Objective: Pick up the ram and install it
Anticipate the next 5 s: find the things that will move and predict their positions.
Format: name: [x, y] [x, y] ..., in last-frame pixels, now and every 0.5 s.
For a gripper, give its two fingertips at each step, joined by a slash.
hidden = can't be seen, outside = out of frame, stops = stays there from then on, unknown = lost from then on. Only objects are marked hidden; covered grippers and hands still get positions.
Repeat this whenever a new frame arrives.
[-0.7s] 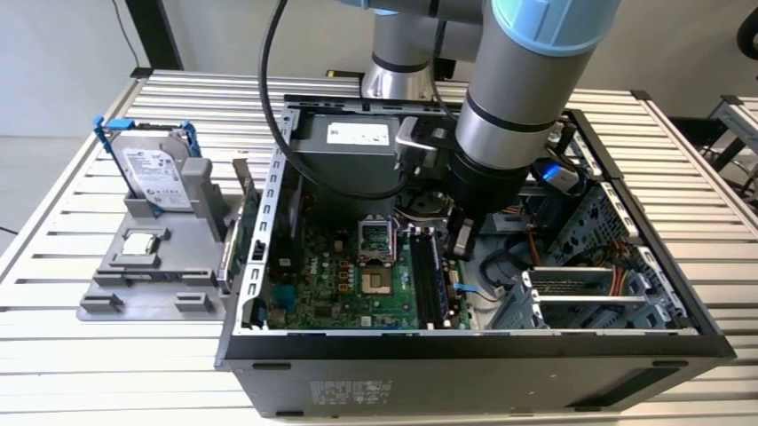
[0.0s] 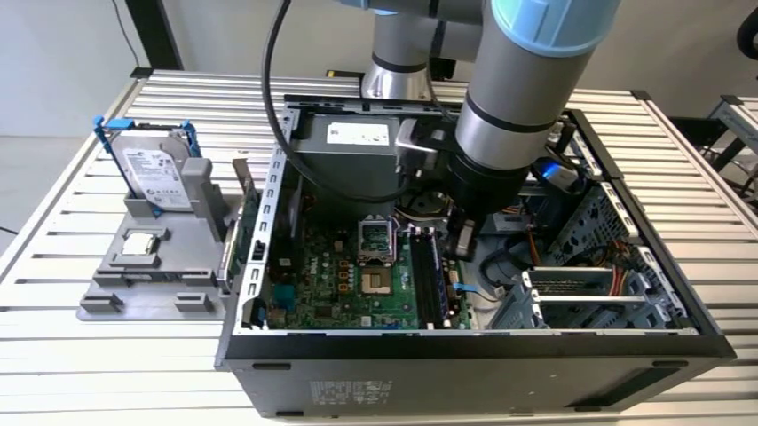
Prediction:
gripper: [451, 255]/[451, 255] [450, 256]/[450, 256] [448, 256]/[448, 256] [445, 258]/[445, 258] [443, 262]/[443, 262] [441, 266]/[441, 266] [442, 262]/[442, 262] [446, 252]/[446, 252] [450, 241]/[450, 241] [454, 231]/[454, 231] [454, 231]/[454, 231]

